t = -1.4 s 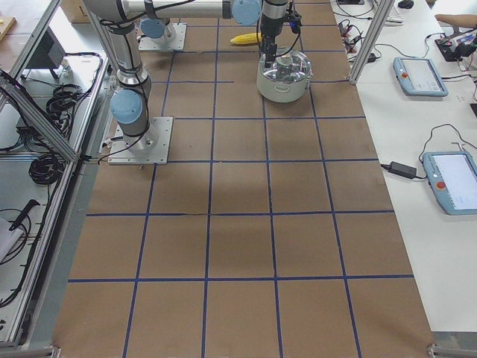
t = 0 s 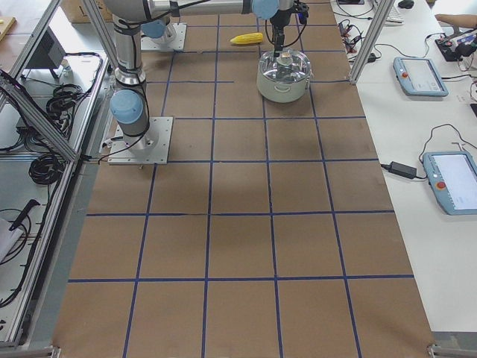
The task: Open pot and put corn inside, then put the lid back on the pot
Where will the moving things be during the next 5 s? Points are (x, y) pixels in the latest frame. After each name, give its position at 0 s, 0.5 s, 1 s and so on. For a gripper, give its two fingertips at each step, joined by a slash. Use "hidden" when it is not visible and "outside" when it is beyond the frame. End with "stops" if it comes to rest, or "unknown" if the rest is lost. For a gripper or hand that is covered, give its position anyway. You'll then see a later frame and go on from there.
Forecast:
glass pot lid: (285, 65) (285, 65) (285, 65) (285, 65) (285, 65) (287, 68) (293, 78) (298, 88) (298, 96) (291, 103) (284, 110)
robot's left gripper: outside/(249, 5) (253, 14)/(254, 24) (254, 22)/(256, 31) (251, 26)/(253, 35) (251, 32)/(253, 40) (253, 34)/(254, 39) (254, 22)/(254, 25) (262, 10)/(263, 13) (277, 26)/(278, 29) (287, 55)/(287, 58) (287, 59)/(287, 63)
robot's right gripper: (277, 42)/(278, 55) (286, 39)/(285, 52) (284, 45)/(283, 57) (285, 50)/(284, 62) (285, 52)/(284, 61) (287, 50)/(287, 57) (292, 41)/(293, 48) (302, 65)/(305, 73) (298, 86)/(301, 95) (288, 95)/(291, 104) (283, 99)/(285, 108)

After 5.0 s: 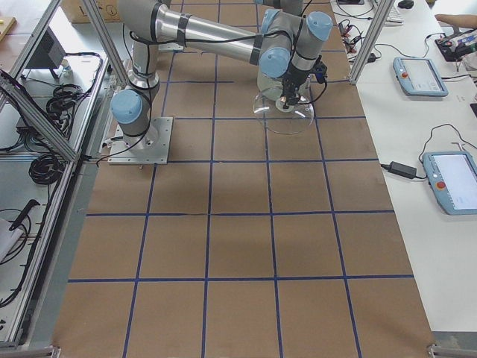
glass pot lid: (283, 110) (285, 105) (287, 99) (288, 86) (288, 77) (288, 68) (288, 62) (286, 64) stops
robot's left gripper: (288, 59)/(287, 62) (293, 57)/(293, 65) (294, 53)/(294, 65) (290, 32)/(289, 43) (266, 1)/(267, 9) outside stops
robot's right gripper: (283, 99)/(285, 108) (284, 98)/(286, 107) (284, 94)/(287, 103) (286, 75)/(289, 83) (287, 61)/(288, 69) (291, 50)/(291, 57) (288, 51)/(288, 58) stops

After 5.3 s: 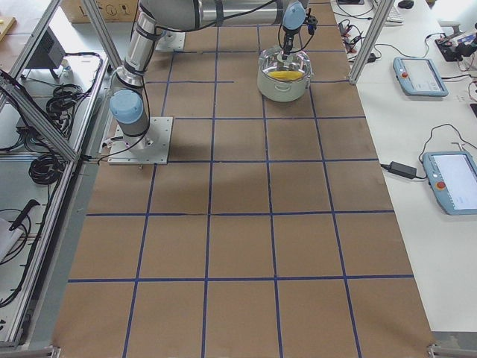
robot's right gripper: (284, 52)/(284, 59) (285, 53)/(285, 59) (285, 53)/(285, 61) (290, 46)/(290, 58) (297, 49)/(299, 61) (289, 66)/(293, 78) (282, 79)/(283, 82) (281, 81)/(281, 83) (280, 80)/(281, 82) (280, 80)/(280, 82) (281, 75)/(281, 78)

